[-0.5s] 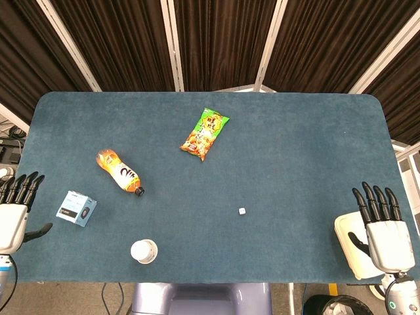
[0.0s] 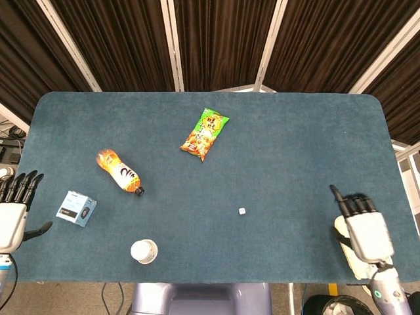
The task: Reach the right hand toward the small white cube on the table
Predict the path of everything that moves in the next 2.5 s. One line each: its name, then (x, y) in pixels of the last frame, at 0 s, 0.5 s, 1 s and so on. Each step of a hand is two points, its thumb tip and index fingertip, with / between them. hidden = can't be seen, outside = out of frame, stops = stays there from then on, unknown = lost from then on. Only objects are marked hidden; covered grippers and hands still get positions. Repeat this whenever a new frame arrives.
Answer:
right robot hand: (333, 228)/(331, 186) (285, 231)/(268, 204) (264, 232)/(243, 211) (263, 231)/(241, 210) (268, 229)/(246, 208) (274, 221)/(255, 201)

